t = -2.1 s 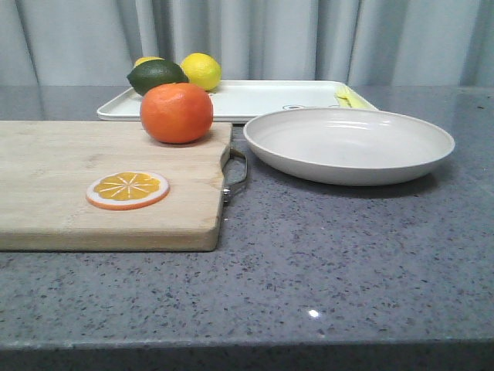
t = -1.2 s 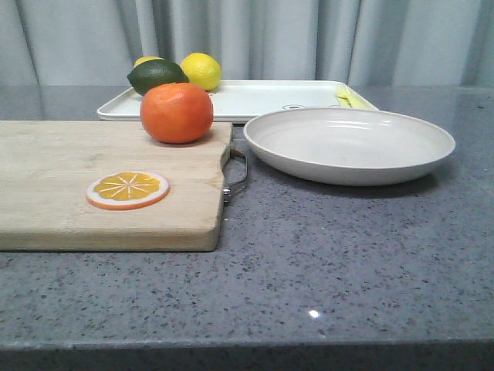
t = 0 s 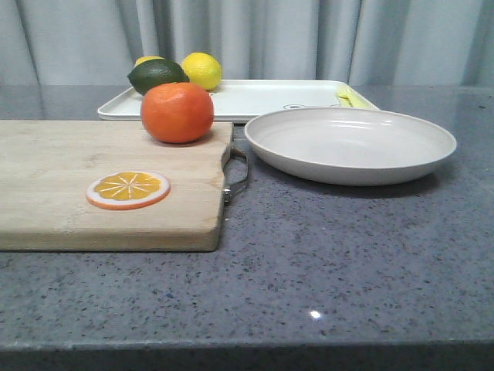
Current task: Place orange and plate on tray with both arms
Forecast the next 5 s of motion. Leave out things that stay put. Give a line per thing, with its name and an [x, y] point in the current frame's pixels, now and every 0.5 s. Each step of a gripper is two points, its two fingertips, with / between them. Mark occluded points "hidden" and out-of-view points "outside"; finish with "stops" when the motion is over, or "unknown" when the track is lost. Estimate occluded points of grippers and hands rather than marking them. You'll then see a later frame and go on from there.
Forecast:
whole orange: [177, 113] [177, 113] [177, 113] [177, 113] [177, 113] [177, 113] [178, 111] [200, 93] [289, 50] [343, 106] [345, 129]
robot's left gripper: outside outside outside outside [161, 54]/[213, 55] [167, 105]/[217, 111] [173, 114]/[212, 119] [187, 89]/[224, 91] [297, 46]/[343, 49] [341, 105]/[384, 114] [341, 128]/[388, 139]

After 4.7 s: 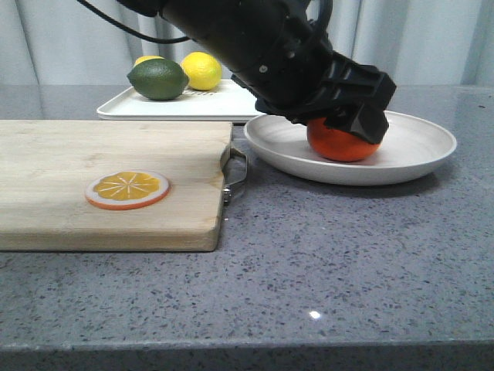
whole orange: [345, 129] [346, 129] [346, 129] [346, 129] [346, 129] [346, 129] [346, 129] [346, 129] [346, 129] [343, 123] [334, 107]
round white plate: [350, 145] [350, 145] [350, 145] [350, 145] [350, 145] [350, 145] [350, 145] [350, 145] [350, 145] [346, 139] [338, 125]
robot's left gripper: [343, 127]/[385, 137] [336, 126]/[393, 139] [325, 21]/[391, 24] outside outside/[18, 16] outside stops
robot's right gripper: outside outside outside outside outside outside [465, 54]/outside [425, 123]/[476, 140] [407, 147]/[456, 163] [413, 152]/[443, 162] [417, 154]/[421, 156]

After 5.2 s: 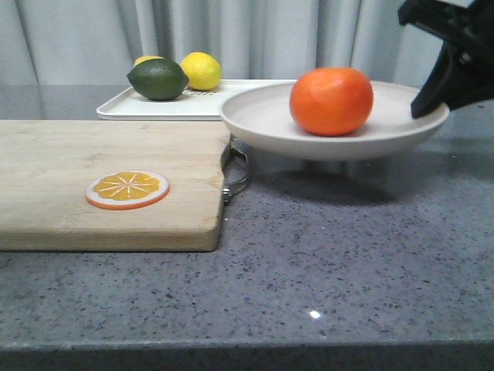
whole orange: [331, 101] [298, 0] [268, 37] [262, 69] [263, 77] [263, 84] stops
round white plate: [334, 119] [299, 7] [266, 49] [261, 79] [261, 86] [262, 93] stops
robot's right gripper: [416, 128]/[419, 130] [373, 13]/[377, 15] [325, 49]/[328, 51] [314, 81]/[316, 82] [313, 98]/[315, 99] [312, 95]/[317, 98] [304, 31]/[328, 45] outside outside outside outside

